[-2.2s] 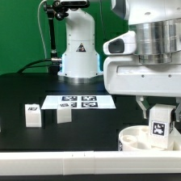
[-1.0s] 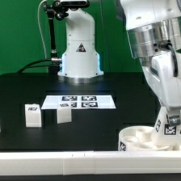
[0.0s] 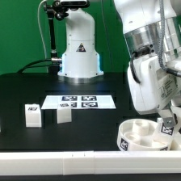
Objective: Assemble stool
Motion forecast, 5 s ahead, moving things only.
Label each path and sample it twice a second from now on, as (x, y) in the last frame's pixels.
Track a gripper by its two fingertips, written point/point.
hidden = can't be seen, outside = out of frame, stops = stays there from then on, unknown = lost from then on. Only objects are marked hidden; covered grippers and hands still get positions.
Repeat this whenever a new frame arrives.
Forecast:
round white stool seat: (144, 137) (144, 139) (145, 141) stops
gripper: (177, 117)/(172, 124) (155, 101)/(153, 110) (137, 101)/(134, 110) (108, 104)/(116, 111) (107, 107)/(113, 114) (104, 107)/(119, 115) (94, 110)/(126, 112) (89, 113)/(124, 111) (64, 115)/(95, 114) (60, 116)/(91, 115) (53, 117)/(83, 116)

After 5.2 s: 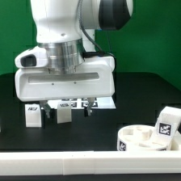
gripper: (53, 117)/(83, 116) (50, 110)/(79, 108) (49, 108)/(78, 106) (48, 107)/(76, 107) (49, 110)/(76, 109) (51, 105)/(78, 104) (52, 111)/(80, 110) (55, 115)/(77, 114) (59, 115)/(72, 114) (60, 98)/(75, 98) (60, 97)/(75, 97)

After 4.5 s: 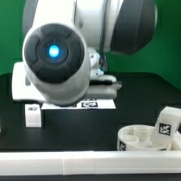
white stool leg with markers: hidden hidden (75, 95) (82, 98) (98, 97) (104, 103) (119, 103) (126, 103) (128, 105) (131, 108) (132, 114)
gripper: (60, 98)/(75, 98) (60, 97)/(75, 97) (70, 92)/(86, 93) (74, 94)/(91, 94) (89, 87)/(107, 88) (95, 90)/(114, 90) (117, 87)/(136, 85) (113, 89)/(133, 87) (117, 91)/(136, 88) (121, 93)/(141, 91) (123, 100)/(142, 98)

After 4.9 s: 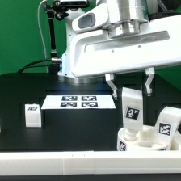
round white stool seat: (145, 141) (145, 140) (140, 140) stops
white stool leg with markers: (166, 128) (166, 127) (161, 127) stops
white stool leg with markers: (133, 113) (132, 117) (127, 119) (121, 120) stops
gripper: (123, 99)/(142, 96) (122, 104)/(141, 102) (116, 106)/(135, 104) (108, 106)/(144, 103) (108, 98)/(145, 94) (103, 90)/(142, 85) (100, 91)/(138, 87) (103, 92)/(140, 86) (105, 94)/(142, 87) (101, 98)/(133, 88) (104, 105)/(125, 92)

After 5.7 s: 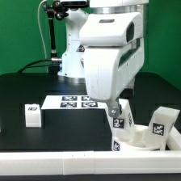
round white stool seat: (139, 141) (139, 141) (138, 141) (139, 141) (144, 141) stops
white stool leg with markers: (161, 128) (161, 128) (161, 128) (162, 128) (165, 129) (166, 130) (167, 130) (167, 129) (169, 128) (169, 126) (169, 126)
white stool leg with markers: (120, 121) (121, 121) (122, 120) (124, 119) (128, 120) (131, 120) (132, 120) (135, 121) (139, 123) (141, 124) (141, 124)
gripper: (116, 114)/(127, 99) (119, 114)/(125, 105) (118, 113)/(124, 105) (115, 113)/(128, 106) (119, 111)/(137, 109) (122, 110)/(141, 111) (124, 109)/(141, 112) (129, 109)/(141, 114) (135, 109)/(141, 115) (138, 108)/(142, 117) (135, 102)/(149, 112)

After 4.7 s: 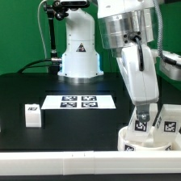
gripper: (137, 107)/(144, 119) (133, 100)/(151, 108) (127, 103)/(158, 107) (129, 104)/(166, 103) (129, 107)/(166, 101) (135, 109)/(163, 100) (137, 112)/(154, 101) (134, 120)/(145, 108) (136, 117)/(142, 111) (134, 117)/(143, 111) (130, 117)/(145, 113)

